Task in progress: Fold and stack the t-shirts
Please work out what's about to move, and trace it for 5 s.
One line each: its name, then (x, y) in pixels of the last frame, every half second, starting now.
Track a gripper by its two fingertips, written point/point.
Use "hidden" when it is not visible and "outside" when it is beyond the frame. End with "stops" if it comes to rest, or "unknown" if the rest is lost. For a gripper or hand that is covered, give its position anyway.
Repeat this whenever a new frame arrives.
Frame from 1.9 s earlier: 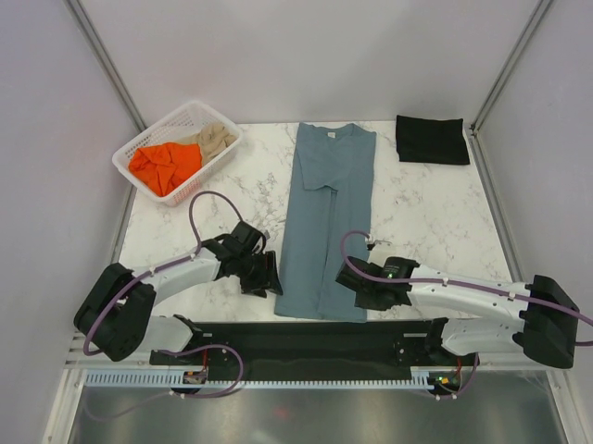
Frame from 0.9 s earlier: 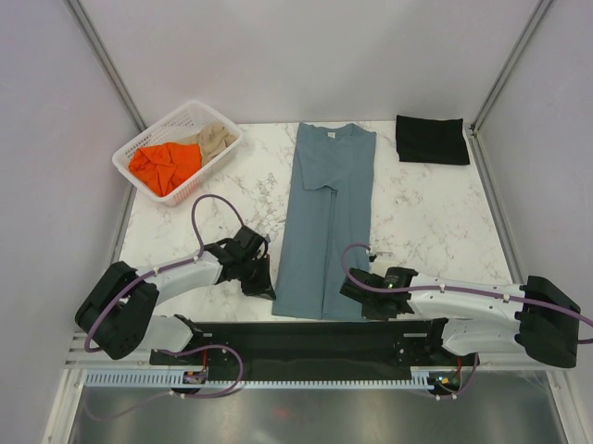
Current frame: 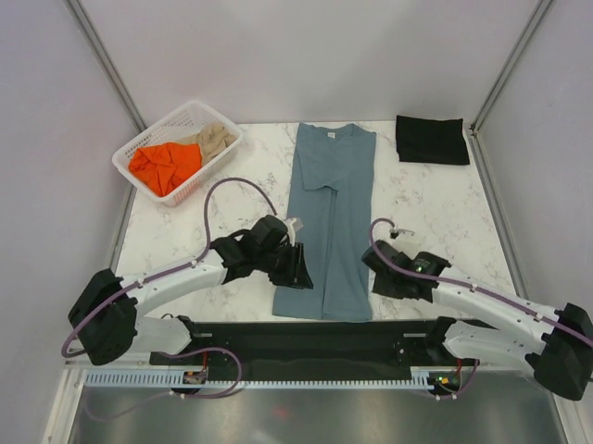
robot's left gripper: (304, 286)/(312, 286) (312, 313)/(325, 315) (317, 309)/(330, 311) (322, 305)/(331, 306) (329, 304)/(329, 304) (325, 308)/(325, 308) stops
robot's right gripper: (377, 288)/(385, 290) (375, 242)/(386, 245) (365, 230)/(375, 233) (365, 235)/(373, 238) (367, 231)/(367, 231) (368, 230)/(368, 230) (371, 246)/(379, 248) (367, 283)/(375, 286) (367, 294)/(367, 294) (378, 289)/(379, 289) (370, 291)/(380, 296)

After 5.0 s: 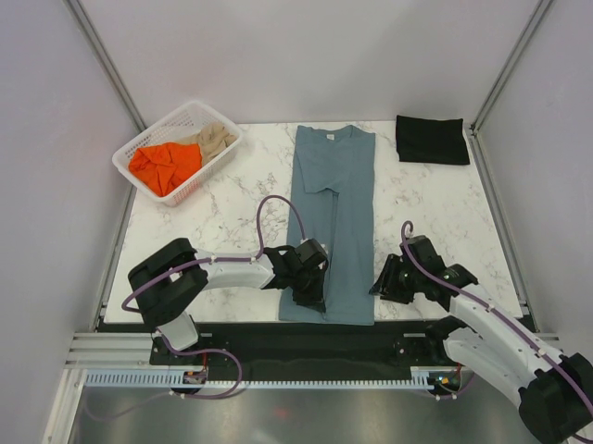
blue-grey t-shirt: (331, 226) (331, 226) (331, 226) (331, 226) (331, 226) (331, 226) (331, 226) (331, 226) (334, 228) (336, 227) (335, 210)
robot's left gripper: (324, 310)/(324, 310) (324, 310)/(324, 310) (324, 310)/(324, 310) (322, 310)/(326, 310) (321, 307)/(330, 307) (283, 301)/(295, 300) (271, 315)/(284, 314) (281, 316)/(281, 316) (287, 320)/(287, 320) (292, 311)/(292, 311) (297, 257)/(297, 257)
robot's right gripper: (370, 292)/(379, 297) (367, 312)/(377, 316) (375, 317)/(375, 317) (369, 313)/(378, 318) (368, 318)/(376, 323) (372, 321)/(372, 321) (372, 322)/(372, 322) (375, 322)/(375, 322) (381, 320)/(381, 320) (386, 312)/(386, 312) (373, 261)/(373, 261)

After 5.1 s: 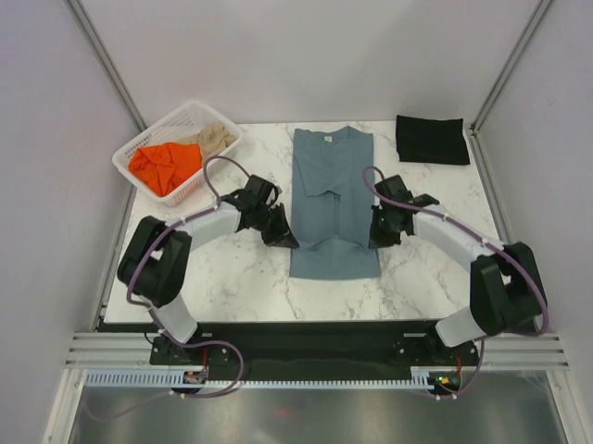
blue-grey t-shirt: (335, 204) (335, 195) (335, 189) (335, 186) (335, 184) (335, 184) (335, 184) (335, 184) (335, 184) (335, 188) (336, 194)
robot's left gripper: (297, 245)/(297, 245) (298, 201)/(298, 201) (297, 185)/(297, 185) (296, 183)/(296, 183) (294, 181)/(298, 179) (284, 185)/(294, 180) (289, 219)/(299, 215) (290, 220)/(298, 217) (293, 227)/(300, 225) (294, 230)/(294, 230) (294, 246)/(294, 246)
robot's right gripper: (371, 246)/(371, 246) (368, 206)/(368, 206) (372, 189)/(372, 189) (374, 187)/(374, 187) (369, 177)/(372, 178) (371, 187)/(386, 190) (371, 218)/(386, 220) (371, 225)/(380, 227) (370, 231)/(375, 232) (374, 231)/(374, 231) (376, 247)/(376, 247)

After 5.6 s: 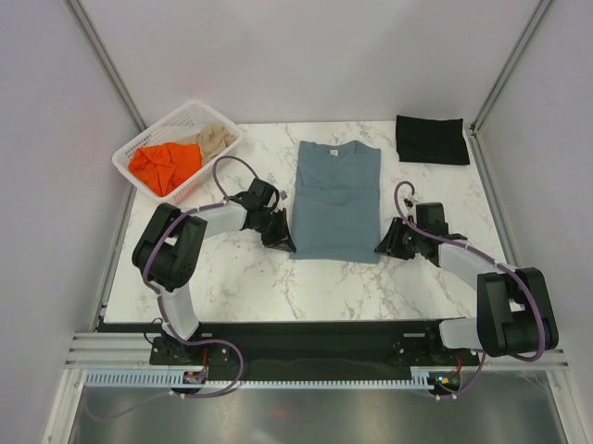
blue-grey t-shirt: (337, 202) (338, 203) (339, 209) (340, 212) (340, 213) (340, 213) (341, 214) (342, 216) (342, 216) (341, 221) (340, 225)
robot's left gripper: (295, 250)/(295, 250) (294, 249)/(294, 249) (293, 256)/(293, 256) (283, 258)/(294, 255) (288, 271)/(298, 266) (292, 271)/(299, 267) (294, 269)/(294, 269) (292, 273)/(300, 270) (294, 279)/(303, 275) (302, 275)/(302, 275) (301, 282)/(301, 282)
robot's right gripper: (376, 250)/(381, 251) (379, 256)/(379, 256) (382, 263)/(382, 263) (383, 266)/(392, 273) (383, 262)/(391, 274) (379, 266)/(385, 278) (386, 275)/(386, 275) (384, 273)/(391, 281) (383, 276)/(390, 286) (385, 279)/(385, 279) (388, 283)/(388, 283)

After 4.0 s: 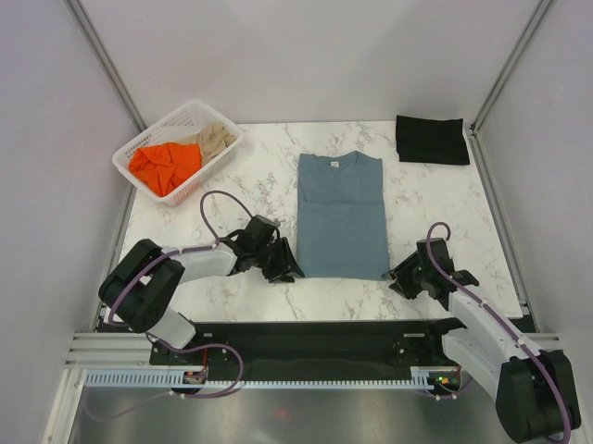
blue-grey t-shirt: (342, 216) (341, 221) (340, 226) (339, 220) (338, 207) (335, 191) (335, 175) (335, 175) (335, 175) (336, 178) (337, 195)
robot's left gripper: (294, 279)/(303, 275) (302, 275)/(302, 275) (301, 283)/(301, 283) (304, 284)/(304, 284) (301, 213)/(301, 213) (301, 162)/(301, 162) (307, 142)/(307, 142) (302, 139)/(309, 132) (292, 166)/(300, 161) (294, 196)/(301, 193) (295, 220)/(295, 220)
robot's right gripper: (383, 276)/(390, 286) (385, 279)/(385, 279) (389, 283)/(389, 283) (394, 270)/(394, 270) (391, 207)/(391, 207) (377, 159)/(377, 159) (376, 145)/(376, 145) (371, 140)/(380, 147) (368, 163)/(384, 169) (367, 190)/(381, 194) (373, 219)/(373, 219)

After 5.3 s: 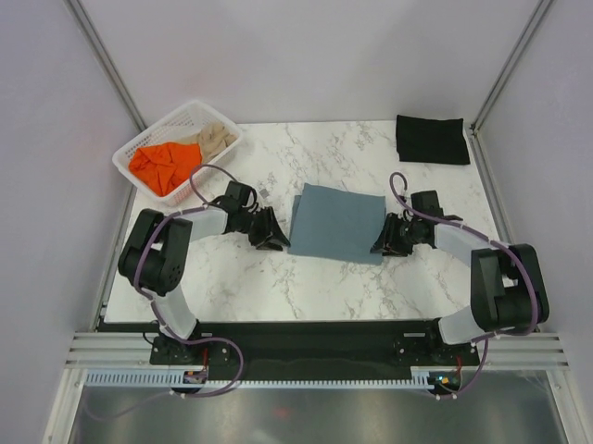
robot's left gripper: (283, 248)/(289, 244) (292, 201)/(301, 198) (303, 197)/(311, 195) (308, 190)/(317, 189) (311, 191)/(318, 190) (317, 185)/(317, 185) (311, 184)/(311, 184) (302, 183)/(302, 183) stops
robot's right gripper: (371, 250)/(379, 253) (374, 228)/(389, 233) (372, 224)/(387, 230) (377, 216)/(393, 222) (379, 197)/(388, 201) (383, 199)/(383, 199) (377, 181)/(377, 181) (372, 180)/(372, 180) (365, 183)/(374, 187) (366, 201)/(378, 206) (366, 215)/(373, 217)

